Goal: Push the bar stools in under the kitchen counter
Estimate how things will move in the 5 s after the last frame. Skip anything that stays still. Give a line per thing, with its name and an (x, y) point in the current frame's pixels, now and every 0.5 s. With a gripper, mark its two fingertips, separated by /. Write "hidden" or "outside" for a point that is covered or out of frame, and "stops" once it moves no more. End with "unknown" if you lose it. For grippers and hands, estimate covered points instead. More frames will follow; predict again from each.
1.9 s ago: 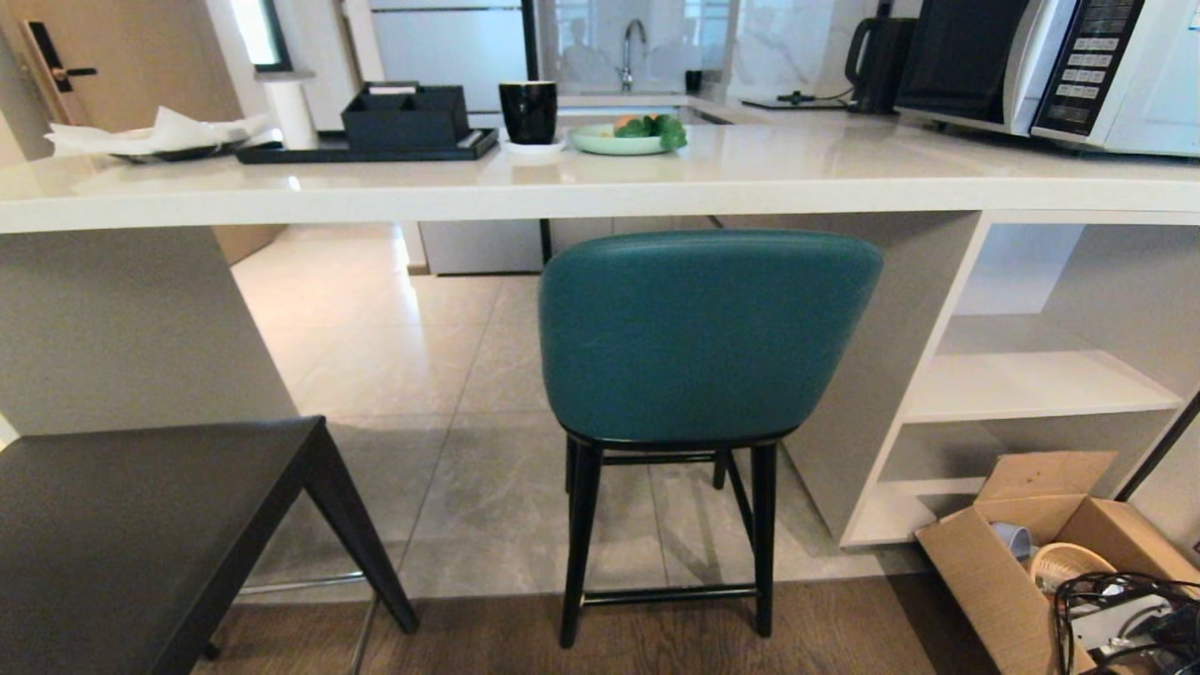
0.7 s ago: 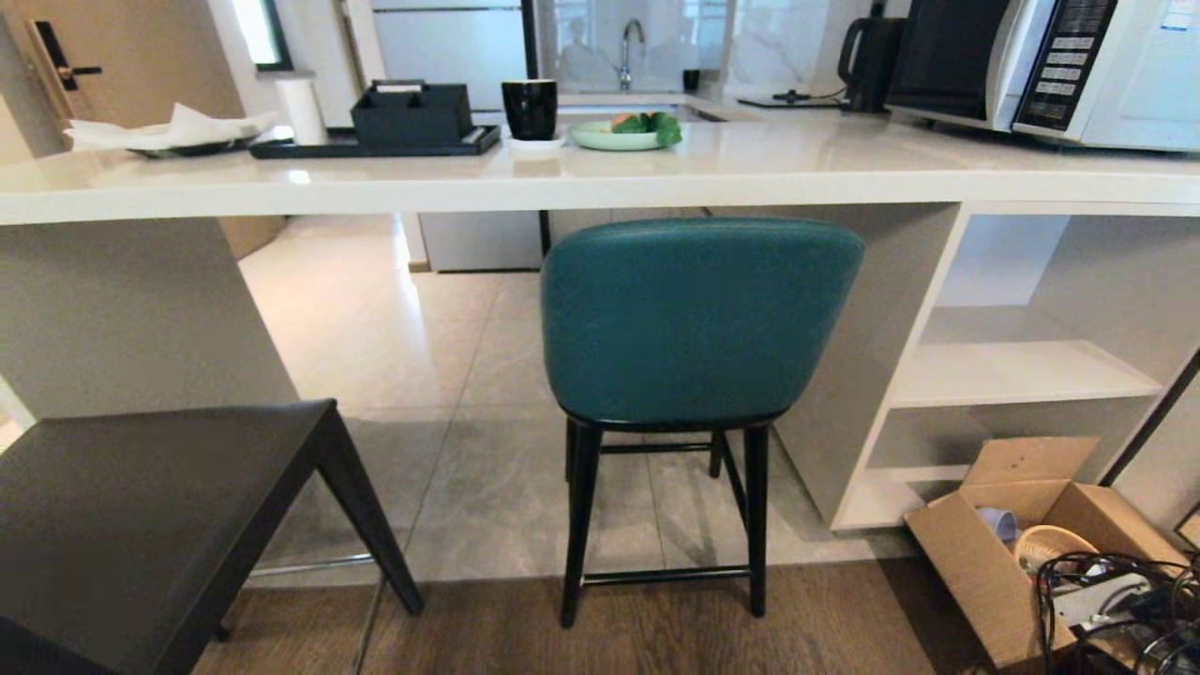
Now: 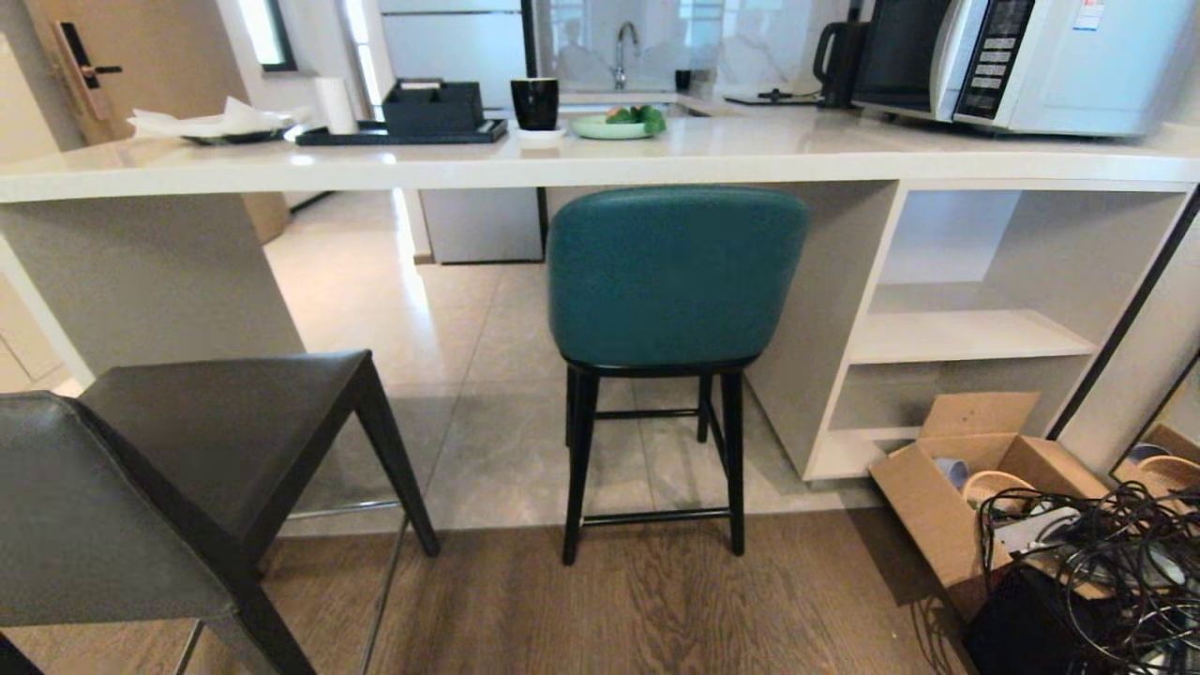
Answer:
grey leather bar stool: (187, 521) (193, 518) (221, 518) (256, 516) (290, 515) (323, 513) (335, 505) (358, 499) (421, 500) (514, 501) (600, 499)

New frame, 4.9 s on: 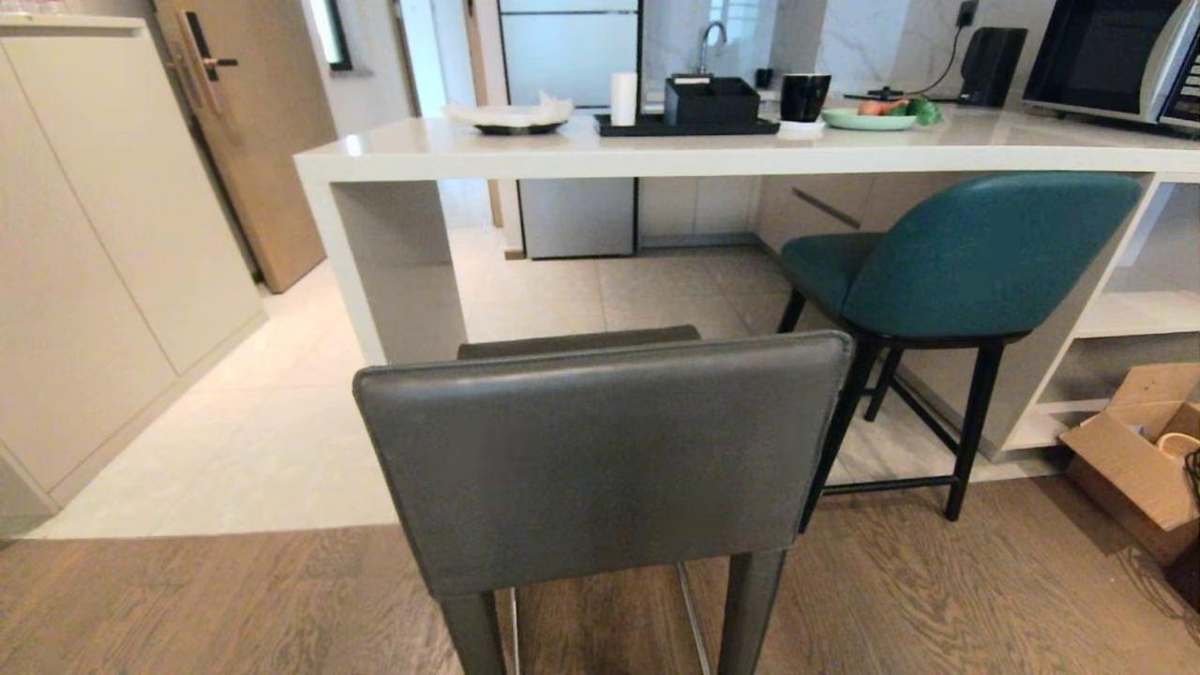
robot's left gripper: outside outside (27, 643)/(31, 644) (241, 435)/(245, 435) (346, 429)/(349, 429) (398, 444)/(400, 444) (428, 423)/(430, 423) (399, 422)/(401, 422) (369, 440)/(372, 441) (407, 442)/(409, 442) (438, 400)/(441, 400)
robot's right gripper: outside outside outside (1083, 391)/(1085, 391) (895, 368)/(897, 368) (845, 380)/(847, 380) (790, 391)/(792, 391) (784, 397)/(785, 397) stops

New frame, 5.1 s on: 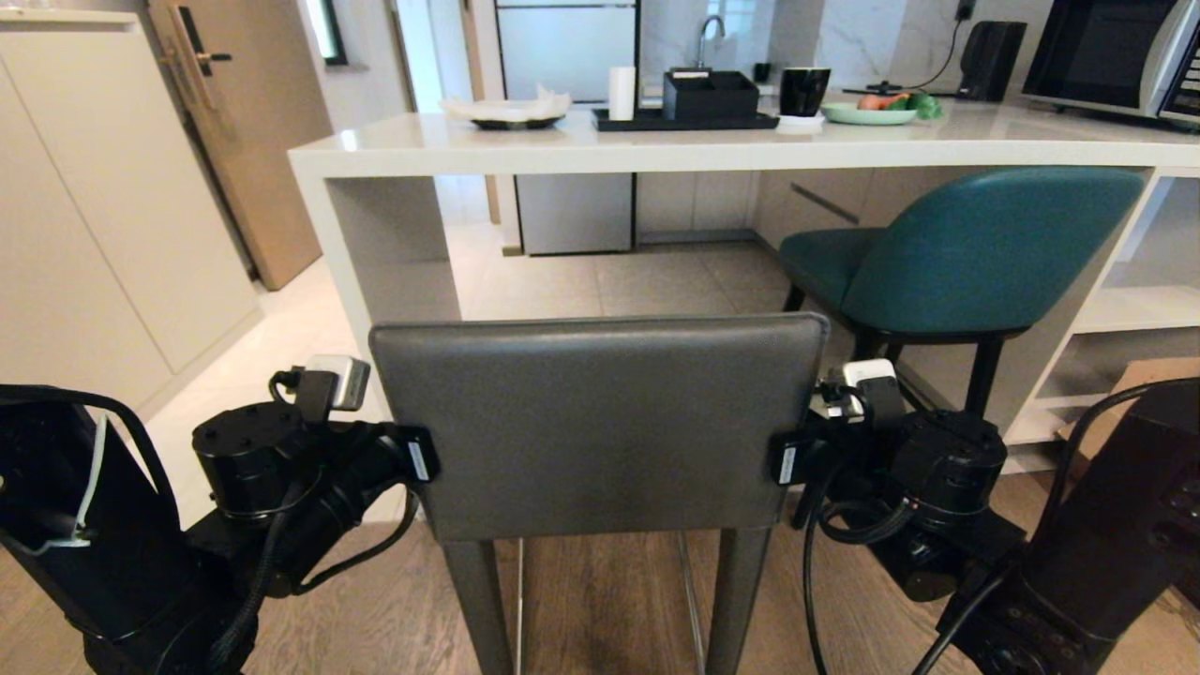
grey leather bar stool: (598, 484) (596, 483) (590, 477) (592, 473) (596, 469) (596, 465) (597, 467) (599, 469) (593, 442) (609, 436) (641, 445)
robot's left gripper: (440, 395)/(443, 395) (442, 405)/(444, 405) (443, 408)/(445, 408) (458, 373)/(460, 373) (457, 398)/(460, 398) (457, 403)/(459, 403) (456, 405)/(459, 405) (467, 445)/(469, 446) (465, 407)/(467, 407) (463, 408)/(465, 408) (453, 436)/(456, 437)
robot's right gripper: (775, 399)/(777, 398) (771, 393)/(772, 392) (755, 381)/(757, 380) (757, 385)/(759, 384) (755, 381)/(756, 380) (754, 378)/(756, 378) (754, 379)/(756, 378) (745, 376)/(746, 376) (744, 380)/(745, 380) (744, 385)/(746, 385) (796, 372)/(797, 372)

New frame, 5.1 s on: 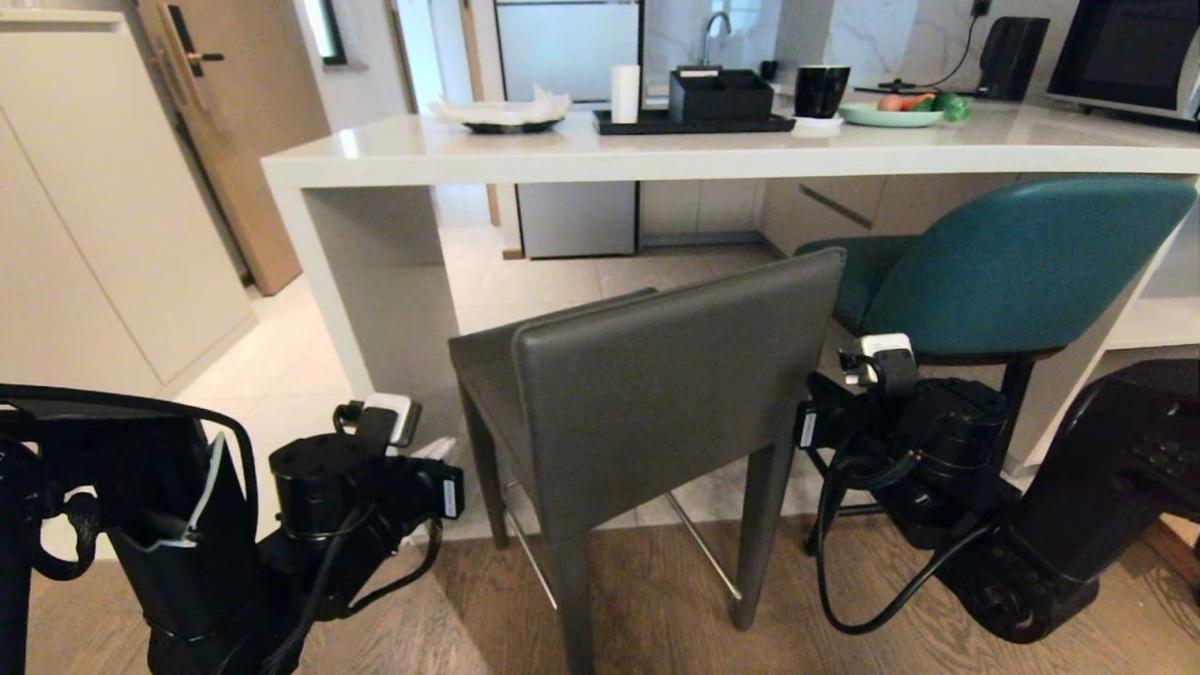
grey leather bar stool: (645, 446) (645, 446) (640, 446) (625, 446) (607, 446) (599, 438) (605, 443) (607, 450) (607, 450) (598, 455) (577, 462)
robot's left gripper: (452, 435)/(455, 436) (465, 442)/(467, 443) (472, 409)/(475, 409) (485, 390)/(488, 390) (449, 388)/(452, 388) (441, 383)/(443, 382) (431, 406)/(434, 406) (412, 400)/(415, 399) (426, 408)/(429, 407) (429, 406)/(431, 405) (406, 432)/(409, 431)
robot's right gripper: (811, 368)/(812, 368) (863, 324)/(865, 324) (838, 293)/(839, 293) (776, 323)/(777, 323) (758, 342)/(759, 342) (738, 360)/(739, 359) (791, 352)/(792, 352) (793, 320)/(795, 320) (759, 318)/(760, 318) (741, 329)/(742, 329) (726, 348)/(727, 348)

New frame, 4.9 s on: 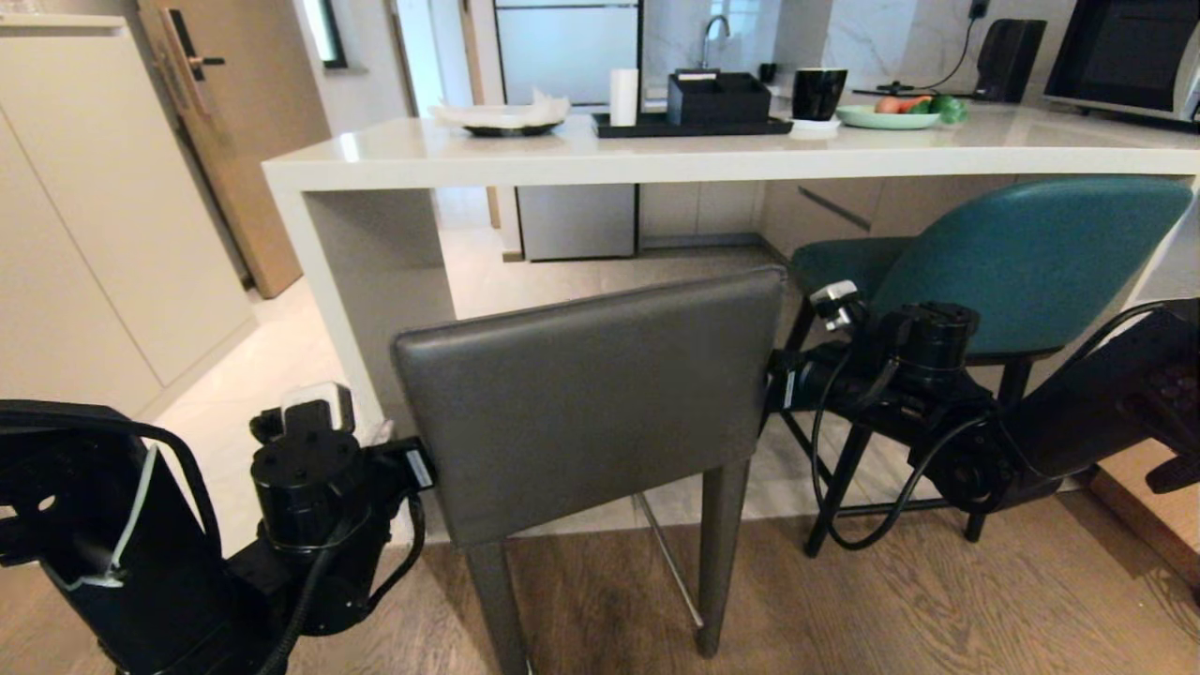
grey leather bar stool: (591, 459) (559, 459) (551, 446) (593, 451) (596, 452) (596, 452) (596, 452) (594, 452) (583, 454) (582, 460) (591, 463)
robot's left gripper: (406, 422)/(409, 421) (399, 419)/(402, 419) (407, 410)/(409, 409) (430, 446)/(433, 445) (408, 469)/(410, 468) (409, 440)/(411, 439) (432, 440)/(434, 440) (458, 456)/(461, 455) (452, 456)/(455, 455) (448, 457)/(451, 457) (461, 454)/(463, 454)
robot's right gripper: (726, 347)/(727, 346) (719, 360)/(720, 359) (717, 375)/(718, 374) (728, 384)/(729, 383) (786, 348)/(787, 348) (767, 321)/(768, 321) (751, 316)/(751, 316) (720, 338)/(721, 337) (702, 349)/(703, 349) (705, 362)/(705, 362) (710, 374)/(711, 373)

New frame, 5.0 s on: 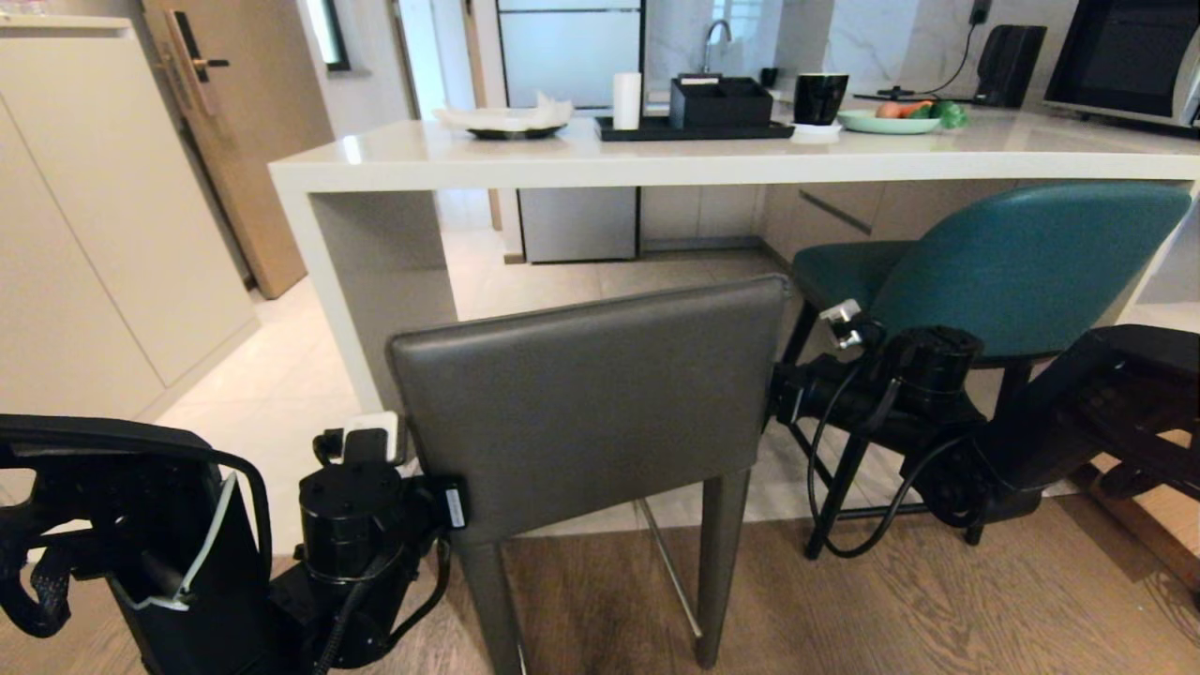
grey leather bar stool: (591, 463) (605, 456) (589, 454) (562, 450) (557, 448) (568, 446) stops
robot's left gripper: (461, 454)/(463, 454) (480, 440)/(483, 440) (461, 424)/(464, 424) (421, 398)/(423, 397) (417, 407)/(419, 407) (427, 407)/(430, 407) (419, 397)/(421, 397) (425, 399)/(427, 399) (433, 375)/(435, 375) (438, 384)/(440, 384) (440, 383)/(442, 383)
robot's right gripper: (710, 374)/(711, 373) (719, 370)/(719, 370) (720, 371)/(720, 370) (693, 386)/(694, 385) (696, 387)/(697, 386) (735, 360)/(736, 359) (793, 359)/(795, 359) (778, 342)/(779, 342) (743, 346)/(744, 346) (734, 343)/(736, 343) (729, 342)/(730, 341)

